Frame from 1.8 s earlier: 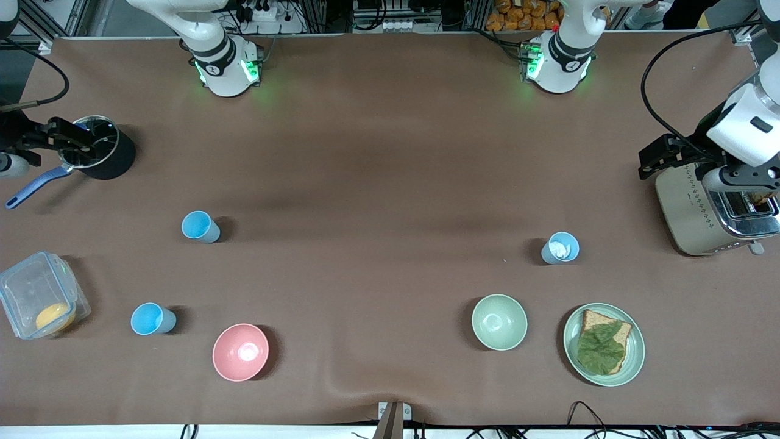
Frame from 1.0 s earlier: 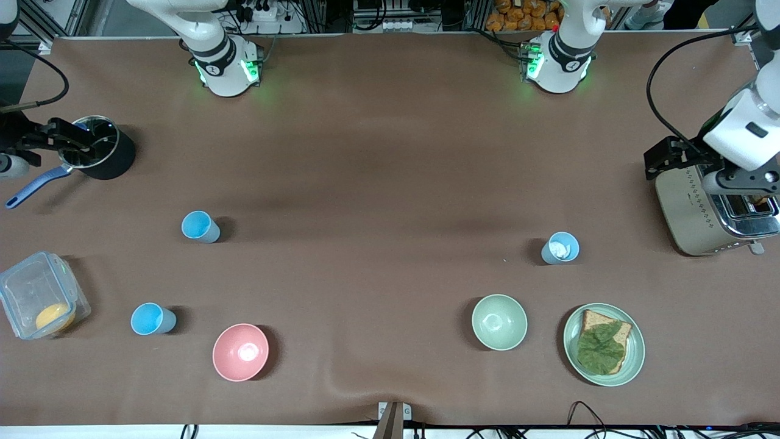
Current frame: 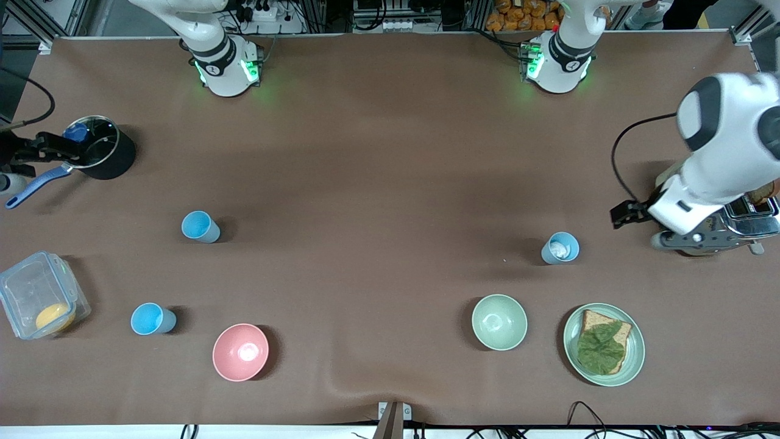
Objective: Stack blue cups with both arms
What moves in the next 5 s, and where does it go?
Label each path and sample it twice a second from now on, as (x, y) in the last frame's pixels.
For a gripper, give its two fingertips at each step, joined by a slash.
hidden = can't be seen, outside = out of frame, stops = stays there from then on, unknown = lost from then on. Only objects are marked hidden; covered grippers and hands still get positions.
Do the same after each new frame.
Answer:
blue cup: (201, 227) (201, 227) (201, 227) (202, 226) (206, 225) (223, 223) (241, 221) (229, 222) (230, 222) (232, 222) (244, 220)
pale blue cup with white inside: (559, 249) (559, 249) (559, 249) (559, 249) (549, 246) (503, 236) (457, 225) (389, 212) (360, 203) (358, 203) hidden
robot's left gripper: (617, 226)/(659, 225) (589, 239)/(626, 240) (574, 245)/(609, 246) (560, 253)/(587, 255) (562, 254)/(564, 255) (534, 251)/(536, 251) (468, 227)/(470, 227) (398, 211)/(399, 210) (370, 201)/(372, 200) (364, 204)/(368, 202) (350, 214)/(376, 204)
robot's right gripper: (36, 172)/(82, 161) (72, 217)/(112, 206) (154, 237)/(188, 229) (173, 229)/(200, 224) (191, 227)/(193, 227) (196, 225)/(197, 225) (227, 222)/(229, 222) (216, 223)/(218, 223) (217, 223)/(219, 223) (219, 223)/(221, 223) (227, 222)/(228, 222)

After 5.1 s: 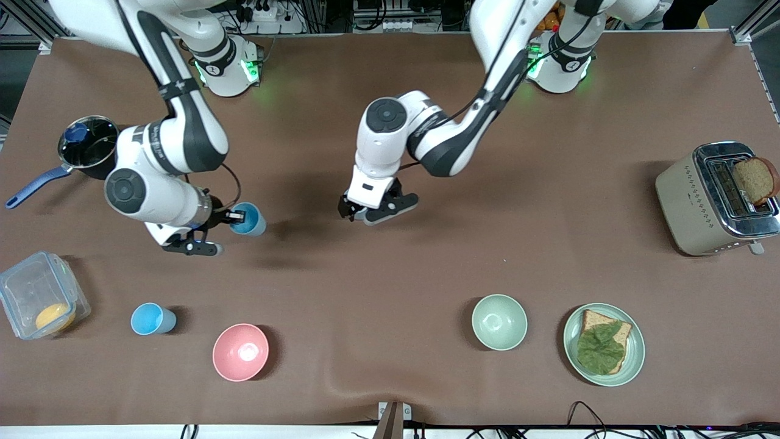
blue cup: (247, 220) (303, 206) (337, 198) (353, 195) stops
robot's left gripper: (352, 218)/(382, 206) (402, 220)/(439, 206) (496, 213)/(537, 198) (599, 214)/(636, 191) (666, 216)/(703, 192) (687, 205)/(733, 191) (696, 196)/(747, 187) (698, 187)/(750, 177) (693, 186)/(744, 177) stops
robot's right gripper: (236, 220)/(237, 220) (292, 205)/(293, 206) (326, 198)/(327, 198) (340, 192)/(341, 192) (324, 194)/(343, 198) (201, 206)/(238, 206) (109, 192)/(149, 188) (31, 164)/(80, 159) (22, 150)/(74, 146) stops

